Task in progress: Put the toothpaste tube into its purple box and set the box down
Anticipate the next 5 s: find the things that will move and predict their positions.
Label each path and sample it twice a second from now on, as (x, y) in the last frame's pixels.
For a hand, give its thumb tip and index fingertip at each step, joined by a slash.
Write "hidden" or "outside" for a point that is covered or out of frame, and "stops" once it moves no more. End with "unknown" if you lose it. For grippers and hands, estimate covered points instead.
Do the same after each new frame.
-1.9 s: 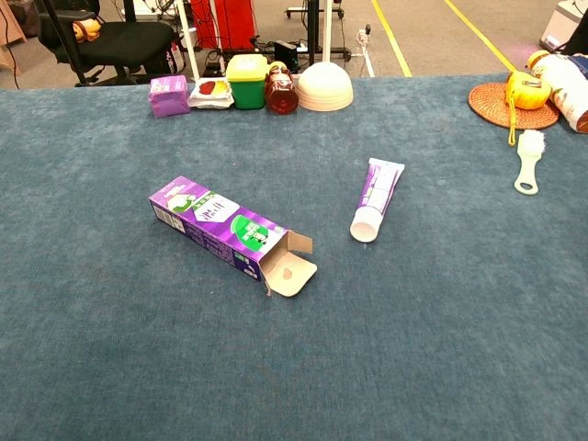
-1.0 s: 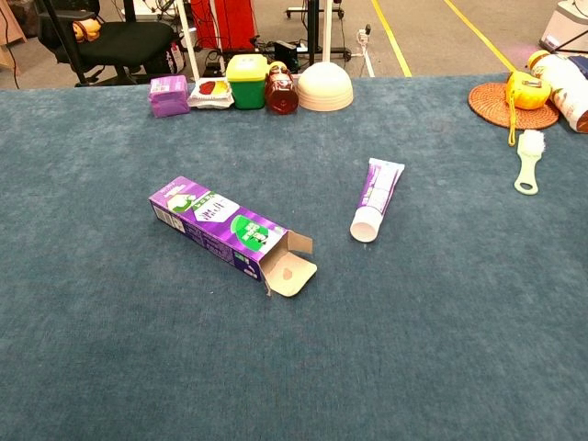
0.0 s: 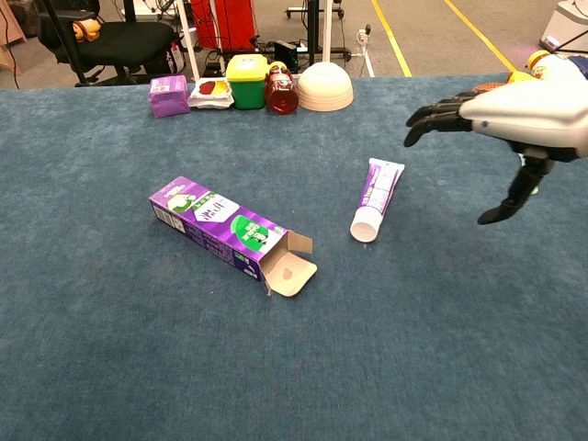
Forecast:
purple and white toothpaste tube: (377, 199) (377, 199) (377, 199) (376, 198) (373, 192) (373, 192) (373, 192) (373, 192) (371, 191) (367, 191) (389, 155)
right robot hand: (480, 221)/(406, 144) (405, 181)/(356, 149) (392, 170)/(356, 158) (400, 170)/(379, 170) (418, 173)/(407, 172) (436, 192)/(393, 153) (427, 205)/(380, 157) (403, 211)/(373, 179) (390, 201)/(369, 178) (384, 201)/(365, 176) (407, 167)/(389, 139)

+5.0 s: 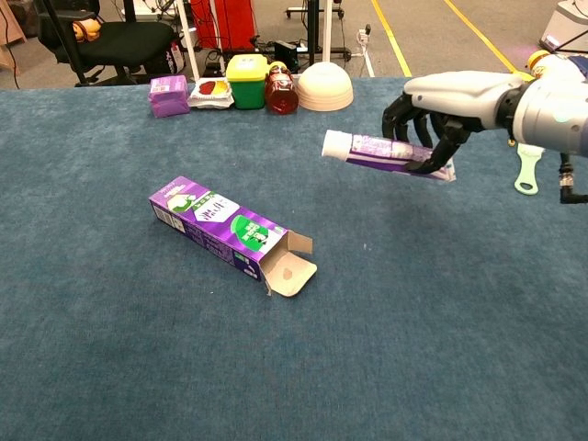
purple and white toothpaste tube: (389, 155) (431, 124) (474, 116) (488, 113) (493, 114) (477, 126) (463, 114) (438, 121) (427, 126) (421, 129) (426, 133)
purple toothpaste box: (225, 232) (225, 232) (225, 232) (228, 230) (218, 220) (195, 128) (206, 107) (230, 123) (251, 131) (268, 136) (273, 139)
left robot hand: outside (34, 182)/(95, 80) (144, 229)/(231, 161) (188, 242)/(262, 195) (201, 242)/(250, 204) (187, 153)/(224, 104) (199, 133)/(235, 83) (223, 149)/(259, 98) (243, 157)/(279, 106) (260, 163)/(296, 111) (265, 166)/(302, 113)
right robot hand: (407, 167)/(389, 139) (448, 138)/(433, 107) (491, 130)/(475, 99) (504, 127)/(489, 96) (510, 128)/(494, 96) (495, 140)/(476, 107) (483, 130)/(463, 94) (459, 135)/(438, 100) (447, 140)/(424, 104) (440, 142)/(416, 108) (441, 146)/(417, 112)

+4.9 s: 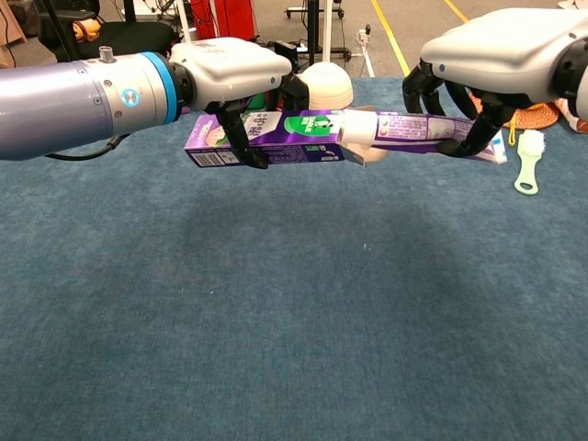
purple and white toothpaste tube: (424, 135) (435, 127) (442, 131) (444, 135) (437, 138) (424, 142) (413, 141) (401, 134) (396, 97) hidden hidden
purple toothpaste box: (274, 139) (271, 140) (281, 141) (290, 144) (302, 148) (318, 154) (330, 159) (345, 154) (366, 123) (361, 69) (354, 17)
left robot hand: (266, 165)/(302, 113) (263, 167)/(299, 114) (273, 168)/(309, 116) (282, 171)/(318, 119) (293, 176)/(329, 122) (309, 182)/(343, 126) (323, 185)/(355, 129) (340, 181)/(364, 124) (362, 156)/(377, 91) (368, 99)/(365, 33) (373, 20)/(347, 2)
right robot hand: (439, 148)/(414, 113) (450, 138)/(427, 106) (457, 142)/(434, 113) (457, 146)/(434, 117) (447, 149)/(425, 121) (433, 153)/(413, 128) (424, 152)/(407, 129) (442, 111)/(416, 64) outside outside outside

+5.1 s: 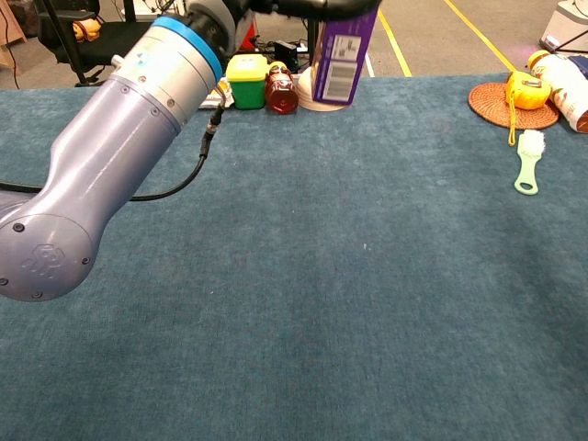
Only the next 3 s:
purple toothpaste box: (354, 7) (346, 45) (270, 141) (257, 177) stops
left robot hand: (375, 3)/(345, 0) (359, 70)/(345, 5) (269, 165)/(288, 116) (249, 197)/(292, 133) (237, 172)/(282, 87) outside outside

